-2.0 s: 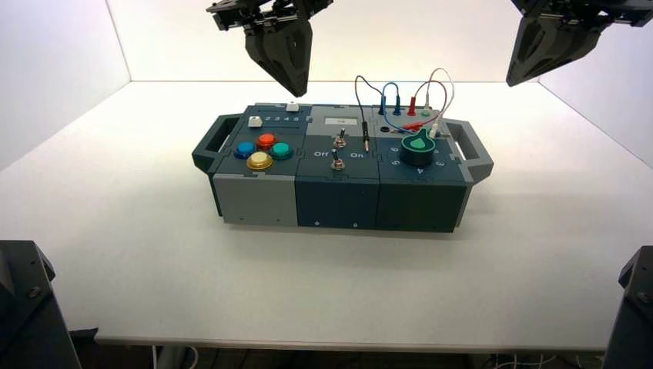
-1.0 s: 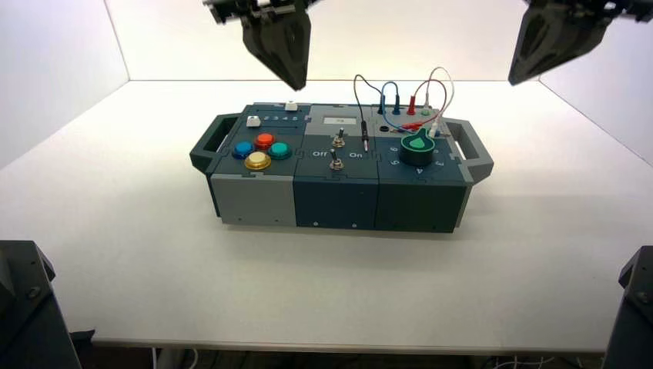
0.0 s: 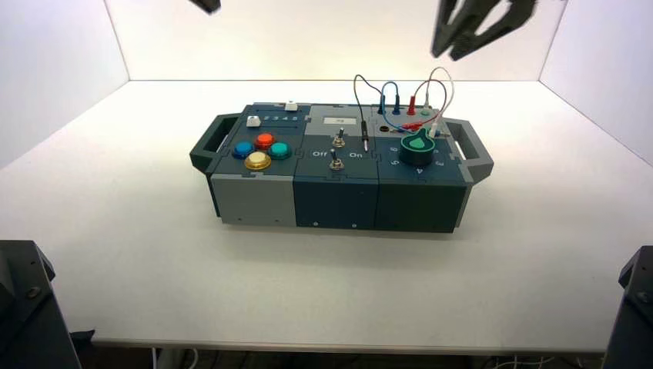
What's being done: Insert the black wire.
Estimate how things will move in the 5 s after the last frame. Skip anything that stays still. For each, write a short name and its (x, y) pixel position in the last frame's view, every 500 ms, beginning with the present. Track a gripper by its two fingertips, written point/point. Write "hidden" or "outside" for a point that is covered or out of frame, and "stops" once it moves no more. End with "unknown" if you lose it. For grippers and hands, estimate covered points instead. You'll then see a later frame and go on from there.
black wire with plug: (363, 118) (363, 118) (363, 118) (363, 118) (363, 118) (363, 118) (364, 118) (366, 116) (369, 110) (375, 103) (380, 99)
blue wire with plug: (390, 110) (390, 110) (390, 110) (390, 110) (390, 110) (390, 110) (390, 110) (390, 110) (392, 110) (402, 110) (411, 110)
right gripper: (435, 55)/(454, 59) (407, 79)/(426, 82) (380, 103)/(399, 105) (358, 123)/(376, 124) (359, 125)/(373, 126) (359, 128)/(370, 128) (360, 129)/(369, 129) (362, 129)/(370, 129) (365, 122)/(373, 121) (371, 114)/(378, 113) (376, 106)/(384, 104)

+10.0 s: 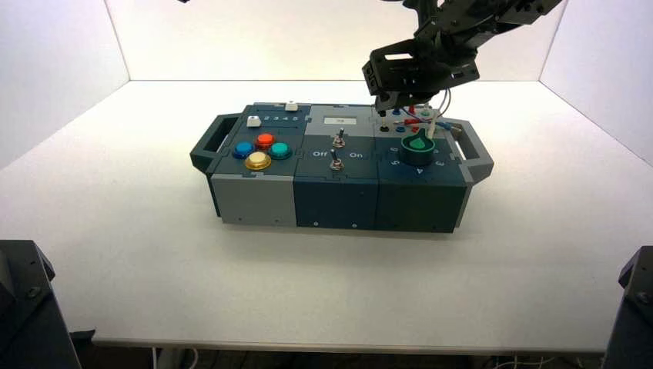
right gripper: (377, 110)/(385, 108) (379, 113)/(386, 111) (380, 114)/(387, 112) (377, 114)/(385, 112) (377, 113)/(385, 112) (377, 114)/(385, 113) (380, 118)/(388, 117) (380, 120)/(387, 119) (380, 123)/(387, 121) (381, 123)/(390, 122) (383, 120)/(400, 120)

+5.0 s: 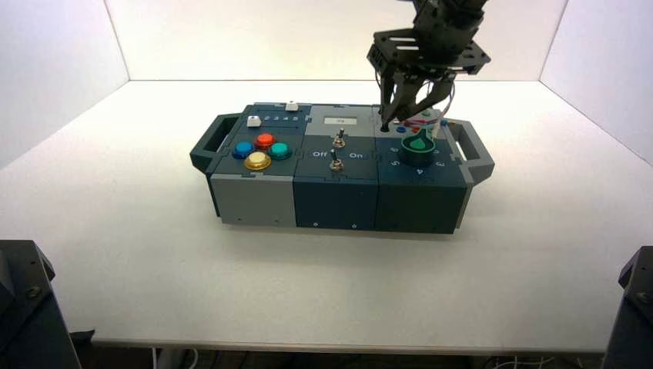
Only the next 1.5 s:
right gripper: (383, 120)/(400, 120) (395, 84)/(413, 83) (414, 76)/(432, 75) (422, 75)/(441, 74)

